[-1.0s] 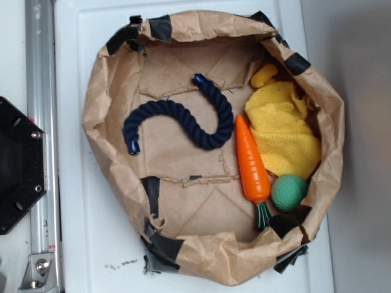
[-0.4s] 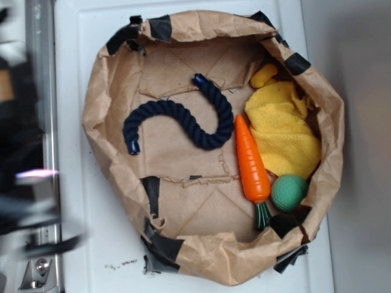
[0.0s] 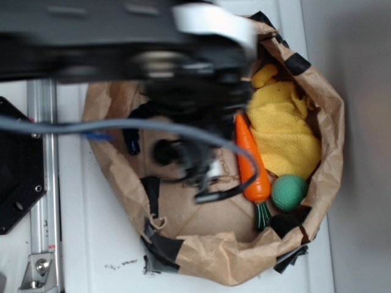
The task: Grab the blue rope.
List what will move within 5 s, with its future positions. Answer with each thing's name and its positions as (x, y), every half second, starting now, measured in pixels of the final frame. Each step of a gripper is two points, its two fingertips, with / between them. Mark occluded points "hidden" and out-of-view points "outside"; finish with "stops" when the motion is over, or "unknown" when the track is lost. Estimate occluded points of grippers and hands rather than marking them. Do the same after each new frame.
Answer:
blue rope: (182, 117) (181, 116) (181, 114) (178, 111) (178, 109) (186, 114) (192, 116) (186, 142) (186, 131) (184, 157) (183, 146)
black robot gripper: (165, 101)/(217, 98) (203, 108)/(245, 115) (213, 110)/(249, 119) (213, 110)/(233, 115) (211, 112)/(230, 116) (211, 114)/(233, 115) (214, 113)/(236, 113) (194, 132)/(217, 127) (205, 125)/(226, 122) (207, 162)/(226, 163) (208, 156)/(227, 161)

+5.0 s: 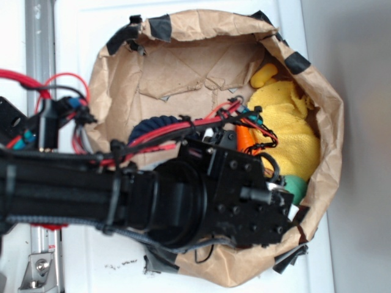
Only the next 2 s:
blue rope: (183, 146) (186, 141) (193, 137) (200, 132) (206, 128)
black robot gripper: (208, 156)/(227, 161) (209, 146)/(229, 150) (211, 135)/(231, 138) (212, 124)/(234, 127) (214, 113)/(236, 116)

